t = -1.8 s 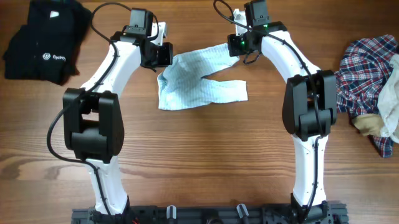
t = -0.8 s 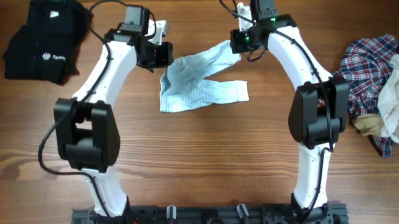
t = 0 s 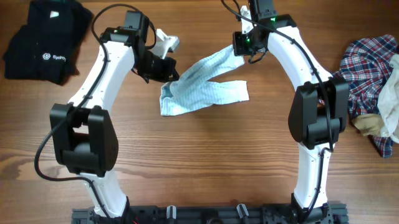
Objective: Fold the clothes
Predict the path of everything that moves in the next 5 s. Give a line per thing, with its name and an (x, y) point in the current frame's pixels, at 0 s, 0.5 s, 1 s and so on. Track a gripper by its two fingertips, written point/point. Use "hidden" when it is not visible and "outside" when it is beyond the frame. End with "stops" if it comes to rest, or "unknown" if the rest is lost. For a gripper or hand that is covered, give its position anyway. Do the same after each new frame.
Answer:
light blue striped baby pants: (201, 86) (206, 88) (205, 91) (205, 93) stops
robot's left gripper: (177, 78)/(177, 78) (182, 92)/(182, 92) (179, 99)/(181, 100) (176, 96)/(184, 102) (177, 90)/(188, 95) stops
robot's right gripper: (237, 49)/(237, 49) (237, 49)/(237, 49) (236, 49)/(239, 49) (228, 39)/(241, 38) (227, 47)/(237, 44) (223, 56)/(233, 51) (221, 59)/(230, 54) (225, 58)/(225, 57) (229, 60)/(229, 60) (233, 71)/(234, 71) (242, 77)/(242, 77)

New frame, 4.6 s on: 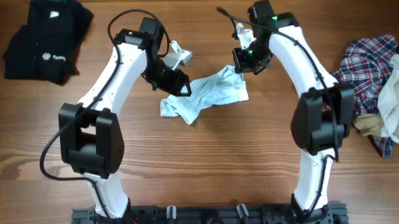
light blue striped baby pants: (205, 95) (205, 95) (205, 96) (204, 96) (204, 96) (204, 96) (204, 96) (204, 96) (204, 93) (200, 91) (193, 91)
robot's left gripper: (176, 88)/(189, 94) (176, 88)/(189, 94) (173, 98)/(189, 103) (177, 117)/(196, 113) (179, 118)/(196, 110) (179, 115)/(196, 108) (180, 116)/(194, 109) (187, 114)/(187, 114) (183, 103)/(183, 103) (170, 95)/(171, 94) (163, 93)/(163, 93)
robot's right gripper: (237, 72)/(237, 72) (241, 81)/(241, 81) (241, 76)/(257, 75) (242, 60)/(271, 61) (254, 56)/(282, 61) (254, 57)/(282, 62) (256, 52)/(285, 58) stops

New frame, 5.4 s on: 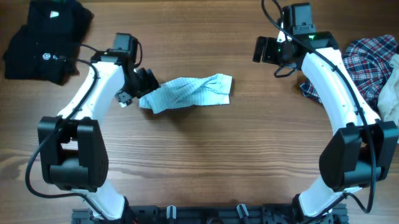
robot's left gripper: (132, 101)/(154, 89) (140, 104)/(160, 92) (142, 103)/(163, 90) (139, 102)/(161, 89) stops
robot's right gripper: (255, 53)/(284, 59) (226, 65)/(249, 61) (217, 77)/(233, 72) (217, 82)/(233, 78) (217, 83)/(226, 80) (220, 79)/(222, 78) (220, 75)/(223, 74) (208, 83)/(210, 82) (216, 88)/(217, 87) (220, 90)/(222, 89) (220, 93)/(222, 91)

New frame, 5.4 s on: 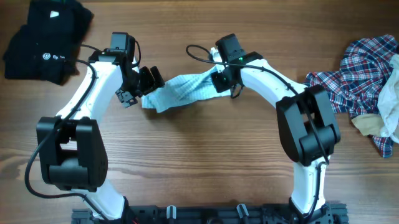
light blue striped baby pants: (186, 90) (188, 88) (189, 87) (190, 87) (191, 86) (192, 84) (195, 82) (194, 83) (193, 85) stops
robot's left gripper: (138, 101)/(162, 86) (138, 102)/(162, 88) (149, 103)/(174, 91) (148, 102)/(174, 90) stops
robot's right gripper: (219, 83)/(222, 82) (216, 78)/(232, 72) (222, 53)/(245, 46) (217, 61)/(236, 56) (222, 66)/(227, 65) (225, 61)/(225, 61) (221, 49)/(221, 49) (224, 63)/(224, 62) (220, 60)/(220, 60) (224, 76)/(224, 76) (227, 79)/(227, 78)

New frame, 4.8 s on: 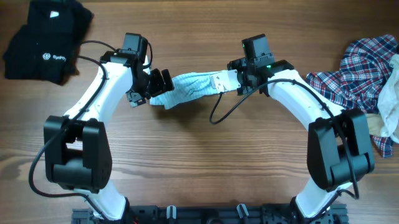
light blue striped baby pants: (191, 87) (191, 87) (190, 88) (190, 88) (189, 88) (188, 87) (188, 87) (191, 85) (193, 84) (188, 86) (183, 89)
robot's left gripper: (146, 100)/(171, 89) (146, 100)/(171, 89) (146, 100)/(171, 88) (146, 99)/(171, 88) (146, 99)/(171, 88) (146, 99)/(172, 87) (146, 99)/(171, 88) (172, 97)/(191, 90) (180, 89)/(183, 88) (171, 97)/(173, 97) (152, 100)/(154, 100)
robot's right gripper: (228, 78)/(228, 77) (227, 81)/(227, 77) (225, 63)/(225, 63) (225, 90)/(226, 90) (220, 73)/(220, 73) (207, 83)/(207, 83) (211, 78)/(211, 78) (212, 62)/(213, 62) (228, 55)/(228, 55) (228, 55)/(228, 55) (220, 63)/(220, 63)

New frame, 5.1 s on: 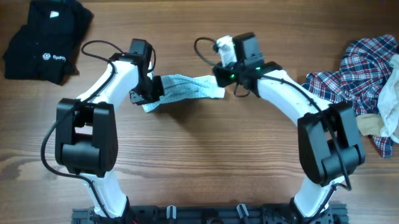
light blue striped baby pants: (182, 89) (182, 89) (183, 87) (185, 84) (186, 82) (185, 82) (183, 83) (182, 82) (185, 81) (190, 80) (193, 79)
robot's left gripper: (154, 101)/(157, 100) (155, 100)/(157, 100) (155, 100)/(157, 100) (148, 104)/(151, 104) (165, 84)/(168, 83) (186, 81)/(191, 80) (179, 85)/(183, 84) (152, 88)/(156, 87) (130, 88)/(135, 87) (134, 73)/(139, 72) (169, 77)/(175, 75)
robot's right gripper: (211, 73)/(212, 73) (205, 82)/(205, 82) (208, 83)/(208, 83) (219, 76)/(219, 76) (222, 74)/(223, 74) (217, 76)/(217, 76) (216, 77)/(216, 77) (218, 78)/(218, 78) (219, 78)/(219, 78) (228, 76)/(229, 76) (228, 72)/(228, 72)

